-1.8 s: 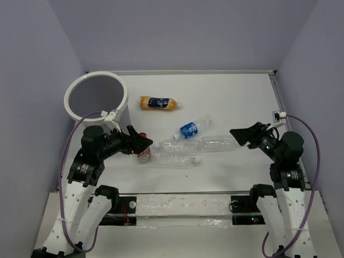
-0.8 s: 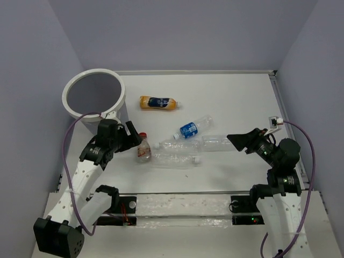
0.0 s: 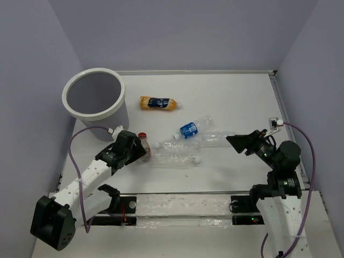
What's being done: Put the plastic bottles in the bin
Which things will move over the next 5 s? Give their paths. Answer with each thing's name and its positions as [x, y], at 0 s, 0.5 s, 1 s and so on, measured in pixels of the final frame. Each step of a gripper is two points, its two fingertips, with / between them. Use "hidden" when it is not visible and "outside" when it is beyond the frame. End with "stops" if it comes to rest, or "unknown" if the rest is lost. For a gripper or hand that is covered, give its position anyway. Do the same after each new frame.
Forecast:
small red-capped bottle: [144, 148] [145, 145] [148, 148] [150, 149] [150, 149] [151, 149] [150, 150] [148, 147] [152, 139] [133, 95] [108, 90]
clear plastic bottle: [175, 161] [175, 161] [179, 161] [182, 162] stops
robot's left gripper: [134, 157]/[145, 150] [139, 150]/[141, 149] [143, 144]/[143, 144] [142, 138]/[143, 138] [138, 152]/[150, 149] [140, 152]/[152, 150] [143, 151]/[151, 148] [137, 150]/[145, 147] [143, 141]/[151, 139] [125, 100]/[134, 97] [85, 94]/[93, 87]
robot's right gripper: [227, 136]/[233, 135] [226, 138]/[232, 137] [225, 137]/[232, 137] [225, 136]/[231, 136] [225, 137]/[231, 136] [224, 138]/[230, 137] [224, 138]/[230, 137] [224, 138]/[230, 137] [224, 138]/[230, 137] [223, 137]/[228, 136] [215, 139]/[219, 138]

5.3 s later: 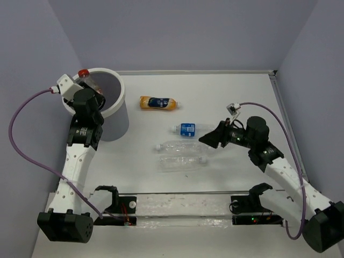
small red-capped bottle: [92, 87] [101, 108] hidden hidden hidden hidden hidden hidden hidden hidden hidden
orange bottle with dark label: [159, 103] [159, 103] [159, 103] [159, 102] [159, 95] [159, 89] [157, 108] [134, 93] [100, 89] hidden hidden
robot's left gripper: [84, 97]/[92, 89] [86, 97]/[103, 85] [103, 98]/[119, 90] [105, 98]/[122, 91] [115, 97]/[130, 91] [144, 100]/[158, 96] [153, 100]/[162, 99] [124, 81]/[137, 76] [66, 80]/[78, 68] [76, 91]/[92, 76] [134, 98]/[153, 98]
robot's right gripper: [199, 138]/[204, 135] [176, 106]/[186, 97] [168, 102]/[175, 90] [162, 113]/[166, 102] [165, 100]/[170, 92] [159, 110]/[165, 101] [160, 128]/[165, 119] [174, 138]/[181, 125] [200, 142]/[212, 134] [208, 141]/[226, 140] [221, 130]/[238, 136]

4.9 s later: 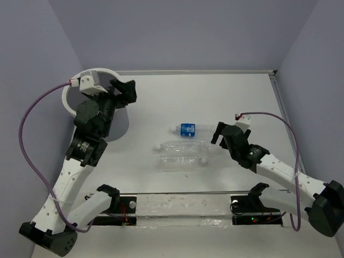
clear plastic bottle: [222, 144] [224, 146] [222, 146] [226, 141] [228, 136] [224, 132] [217, 129] [132, 93] [77, 81] [88, 89] [98, 102]
robot's left gripper: [114, 85]/[133, 81] [158, 125]/[175, 129] [171, 132]/[187, 139] [180, 130]/[197, 138] [199, 135]/[214, 145] [214, 138]/[227, 147] [211, 133]/[222, 140] [133, 95]/[147, 92] [75, 86]/[88, 75] [74, 90]/[90, 76] [78, 84]/[93, 71]
robot's right gripper: [216, 133]/[233, 138] [224, 131]/[239, 138] [225, 130]/[238, 139] [232, 129]/[242, 136] [227, 123]/[236, 127] [219, 123]/[227, 125] [217, 124]/[226, 124] [218, 131]/[225, 126] [213, 134]/[220, 130] [209, 133]/[218, 130] [193, 127]/[206, 121]

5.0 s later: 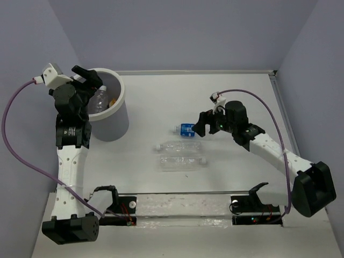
blue-labelled bottle: [194, 130] [194, 130] [193, 128] [194, 118] [196, 107] [191, 119] [172, 104] [145, 97] [126, 99] [107, 101] [107, 101]
robot's left gripper: [79, 84]/[95, 71] [135, 96]/[151, 94] [148, 116]/[163, 116] [154, 114]/[168, 112] [169, 112]/[181, 109] [181, 109]/[189, 108] [161, 93]/[169, 92] [79, 74]/[88, 67] [74, 90]/[90, 77] [105, 92]/[123, 86] [149, 138]/[162, 137]
robot's right gripper: [193, 127]/[205, 121] [196, 132]/[207, 121] [196, 133]/[204, 122] [202, 125]/[210, 118] [197, 114]/[206, 108] [188, 124]/[195, 118] [188, 128]/[196, 118] [190, 138]/[197, 126] [186, 143]/[193, 134] [181, 147]/[191, 135] [180, 148]/[190, 136]

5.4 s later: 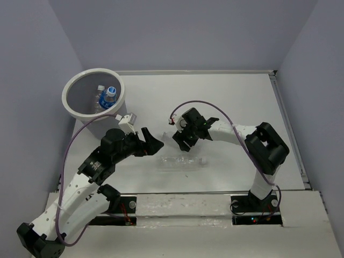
blue-labelled bottle: [107, 101] [107, 100] [107, 100] [107, 100] hidden [107, 100] [107, 105] [106, 110] stops
clear plastic bottle: [182, 143] [203, 121] [219, 114] [223, 115] [219, 117] [206, 122] [176, 114] [132, 99] [96, 82] [94, 85] [95, 86]
clear plastic bottle: [181, 163] [181, 163] [181, 163] [182, 146] [129, 89] [91, 76] [87, 90] [92, 100] stops
robot's left gripper: [149, 144]/[163, 144] [167, 145]/[182, 154] [177, 152]/[188, 167] [181, 150]/[189, 161] [129, 87]/[146, 90] [65, 69]/[81, 59] [67, 87]/[85, 73] [66, 100]/[85, 87] [72, 98]/[93, 92] stops
robot's right gripper: [181, 149]/[186, 140] [196, 119]/[205, 114] [213, 120]/[223, 117] [215, 122]/[225, 119] [212, 124]/[222, 120] [200, 131]/[208, 126] [178, 124]/[185, 116] [117, 103]/[125, 94] [86, 85]/[95, 76] [86, 90]/[100, 77] [108, 82]/[111, 78]

